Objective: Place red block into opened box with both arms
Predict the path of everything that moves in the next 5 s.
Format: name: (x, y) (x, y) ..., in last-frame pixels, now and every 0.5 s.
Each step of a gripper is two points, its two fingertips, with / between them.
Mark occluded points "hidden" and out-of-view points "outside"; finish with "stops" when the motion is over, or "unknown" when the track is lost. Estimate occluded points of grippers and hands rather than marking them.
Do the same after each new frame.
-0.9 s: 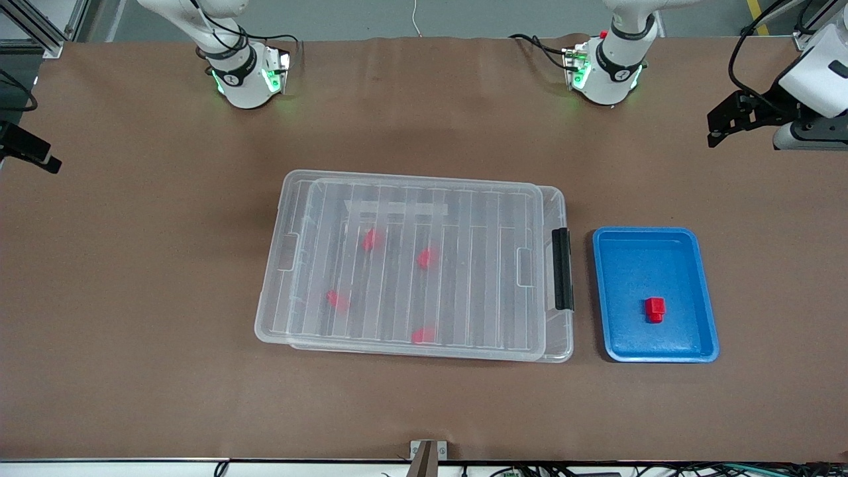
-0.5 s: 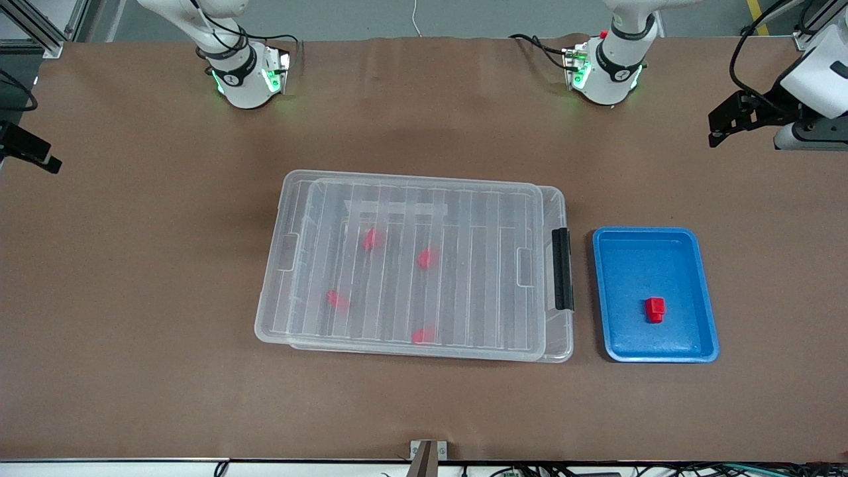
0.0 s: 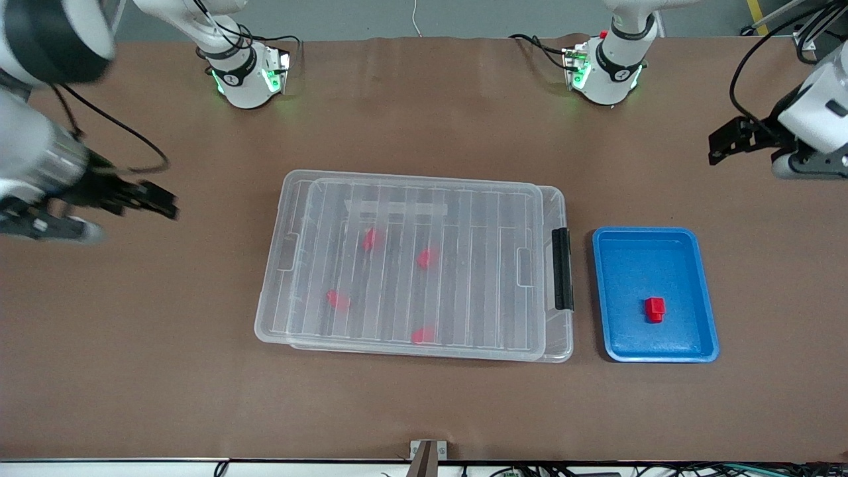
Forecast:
red block: (655, 310) (655, 310) (655, 310) (655, 311) (662, 316) (669, 321) (655, 311) (603, 294) hidden hidden hidden
clear plastic lid: (407, 264) (407, 264) (407, 264) (405, 264) (404, 264) (401, 265) (370, 264) (341, 262) (333, 262) stops
robot's left gripper: (712, 162)/(769, 163) (679, 240)/(727, 242) (652, 293)/(689, 294) (645, 305)/(674, 306) (647, 305)/(661, 306) (660, 314)/(674, 314) (641, 302)/(656, 302) (590, 284)/(605, 283) (528, 264)/(544, 262) (512, 264)/(527, 263) (495, 276)/(509, 275)
robot's right gripper: (128, 212)/(176, 216) (246, 263)/(286, 263) (257, 262)/(295, 262) (249, 262)/(288, 262) (257, 259)/(296, 259) (233, 264)/(272, 263) (201, 264)/(241, 263) (172, 267)/(212, 264) (160, 268)/(201, 265) (84, 258)/(134, 258) outside/(55, 172)

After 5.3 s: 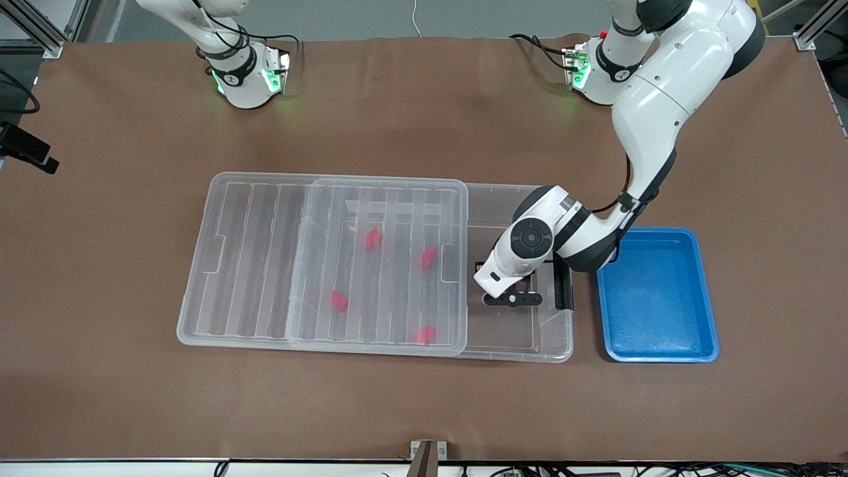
clear plastic lid: (330, 262) (330, 262) (330, 262) (330, 262) (330, 262) (338, 262) (363, 263) (398, 265) (421, 266) stops
robot's left gripper: (490, 274)/(503, 274) (482, 279)/(508, 278) (501, 281)/(542, 279) (568, 271)/(615, 263) (650, 241)/(705, 231) (702, 195)/(763, 191) (727, 154)/(788, 153) (717, 144)/(777, 144) stops
robot's right gripper: outside/(55, 169) (14, 165)/(66, 172) (13, 165)/(66, 172) (65, 214)/(105, 211) (169, 256)/(171, 256) (201, 250)/(203, 250) (230, 247)/(231, 247) (259, 250)/(260, 250) (281, 252)/(282, 252) (229, 252)/(242, 251) (82, 198)/(130, 207)

